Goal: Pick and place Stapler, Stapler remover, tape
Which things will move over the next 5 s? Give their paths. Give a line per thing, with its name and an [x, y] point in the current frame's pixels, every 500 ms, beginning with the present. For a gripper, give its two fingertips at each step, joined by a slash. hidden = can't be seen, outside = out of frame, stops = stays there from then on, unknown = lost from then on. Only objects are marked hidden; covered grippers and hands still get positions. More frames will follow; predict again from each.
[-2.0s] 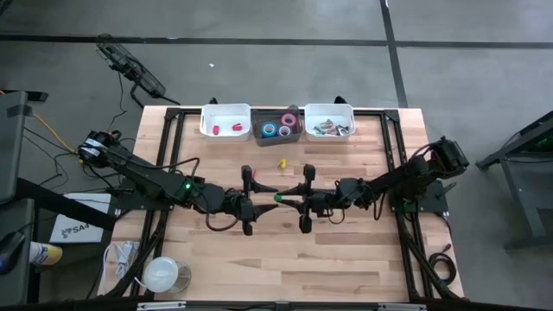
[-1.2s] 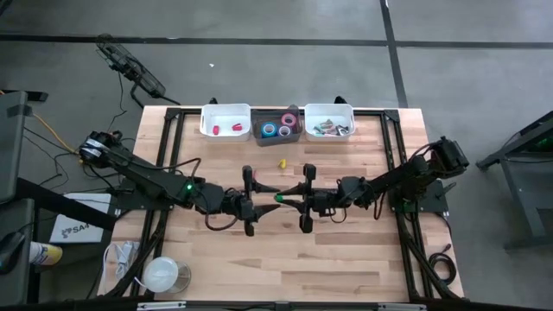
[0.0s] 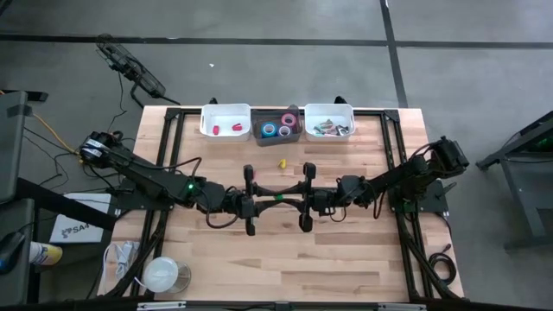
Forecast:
robot's left gripper: [281, 194]/[281, 198] [281, 193]/[281, 198] [279, 189]/[280, 194] [269, 162]/[270, 165] [251, 132]/[252, 135] [232, 122]/[234, 124] [228, 122]/[230, 124] [227, 124]/[231, 129] [231, 119]/[236, 125] [245, 137]/[244, 146] [251, 157]/[245, 163]
robot's right gripper: [277, 197]/[277, 195] [278, 193]/[279, 187] [279, 195]/[282, 186] [282, 192]/[285, 183] [283, 190]/[287, 181] [283, 190]/[287, 181] [283, 190]/[287, 181] [284, 190]/[287, 181] [284, 190]/[287, 181] [287, 192]/[290, 184] [286, 196]/[289, 188]

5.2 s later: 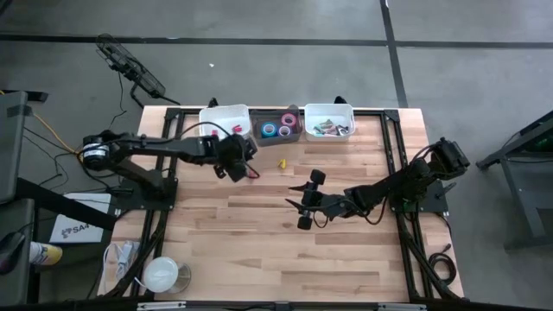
robot's left gripper: [253, 157]/[246, 162] [255, 162]/[248, 166] [254, 165]/[245, 168] [257, 169]/[246, 170] [259, 172]/[249, 173] [257, 172]/[248, 174] [252, 174]/[250, 175] [250, 164]/[248, 167] [237, 132]/[237, 135] [229, 120]/[229, 123] [229, 117]/[230, 121]

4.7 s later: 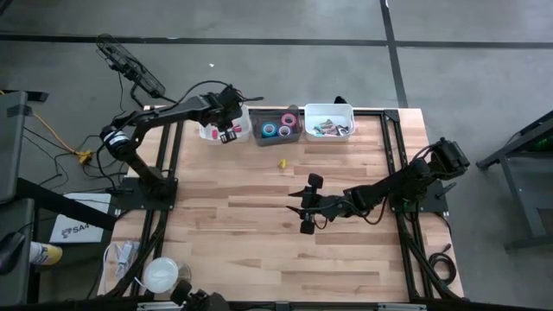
robot's left gripper: [227, 119]/[228, 122] [229, 116]/[230, 120] [227, 114]/[230, 125] [236, 115]/[236, 128] [259, 128]/[260, 141] [273, 143]/[276, 156] [276, 144]/[281, 155] [279, 149]/[287, 159] [279, 153]/[288, 162] [280, 156]/[290, 164] [279, 161]/[289, 167]
robot's right gripper: [286, 205]/[288, 196] [286, 206]/[288, 197] [286, 207]/[288, 198] [286, 207]/[288, 198] [290, 195]/[293, 187] [297, 185]/[302, 178] [299, 185]/[304, 179] [300, 185]/[305, 179] [300, 185]/[305, 179] [301, 191]/[306, 184] [303, 193]/[308, 185]

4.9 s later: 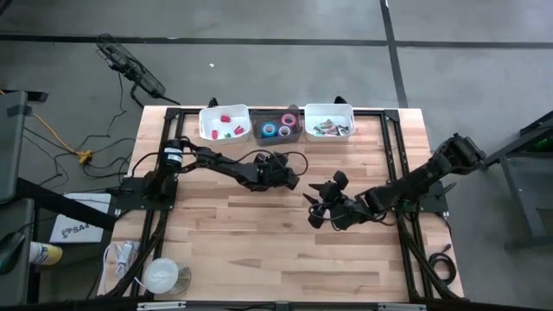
robot's left gripper: [280, 160]/[290, 166] [278, 162]/[288, 168] [281, 167]/[286, 170] [281, 169]/[283, 171] [258, 163]/[259, 166] [226, 144]/[226, 146] [226, 127]/[226, 129] [222, 127]/[224, 130] [225, 125]/[228, 131] [223, 118]/[229, 130] [216, 111]/[221, 126]

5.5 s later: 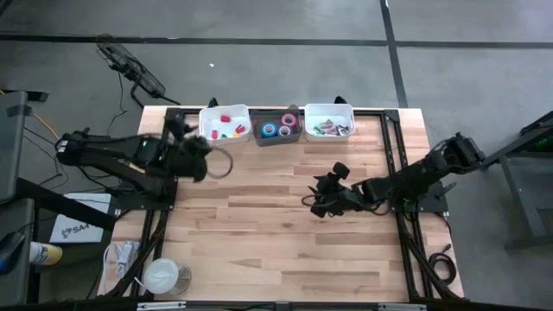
robot's left gripper: [199, 124]/[206, 138] [211, 168]/[215, 184] [200, 182]/[204, 198] [197, 179]/[201, 195] [195, 167]/[198, 183] [194, 163]/[197, 179] [197, 176]/[199, 192] [195, 214]/[187, 231] [192, 213]/[186, 230] [186, 214]/[181, 231] [204, 206]/[200, 222]
robot's right gripper: [309, 185]/[313, 178] [314, 185]/[315, 178] [331, 183]/[332, 176] [341, 179]/[341, 171] stops

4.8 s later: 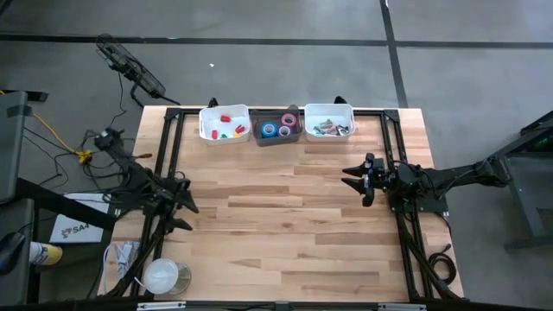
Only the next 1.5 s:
robot's left gripper: [196, 213]/[191, 229] [211, 200]/[205, 216] [220, 180]/[218, 196] [220, 177]/[219, 193]

